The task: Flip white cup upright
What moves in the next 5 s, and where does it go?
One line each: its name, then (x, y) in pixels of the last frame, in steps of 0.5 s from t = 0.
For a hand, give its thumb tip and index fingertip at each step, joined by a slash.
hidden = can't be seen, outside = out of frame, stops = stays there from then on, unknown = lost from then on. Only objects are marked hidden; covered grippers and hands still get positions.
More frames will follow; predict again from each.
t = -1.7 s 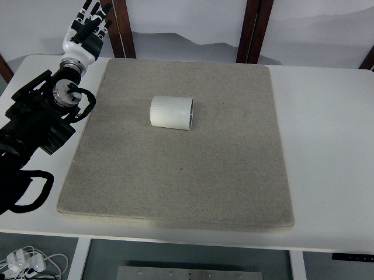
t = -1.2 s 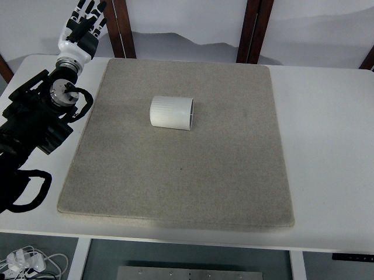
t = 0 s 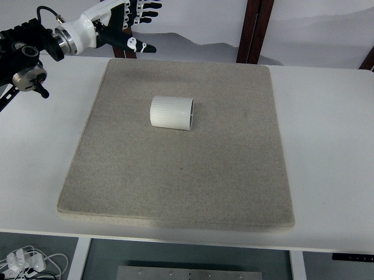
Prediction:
white mug: (172, 113) (172, 113) (172, 113) (172, 113) (172, 113) (171, 114) (171, 115) (178, 104) (184, 85) (170, 78) (157, 70)
black and white robot hand: (155, 50)/(159, 0) (155, 85)/(171, 39) (156, 114)/(182, 72) (162, 122)/(188, 84) (171, 127)/(198, 92) (171, 130)/(197, 99) (171, 131)/(196, 102) (178, 120)/(201, 88) (185, 101)/(203, 64) (171, 90)/(181, 52) (156, 79)/(160, 41)

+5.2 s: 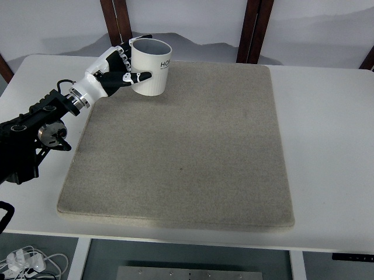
white mug: (151, 67) (157, 82) (162, 97) (165, 102) (164, 99) (163, 95) (159, 103) (157, 108) stops
black and white robot hand: (150, 75)/(151, 36) (157, 89)/(158, 53) (163, 104)/(164, 70) (166, 109)/(168, 76) (165, 106)/(167, 72) (164, 102)/(164, 66) (159, 94)/(159, 55) (147, 69)/(145, 29) (115, 15)/(105, 0) (96, 0)/(73, 0) (81, 2)/(61, 1)

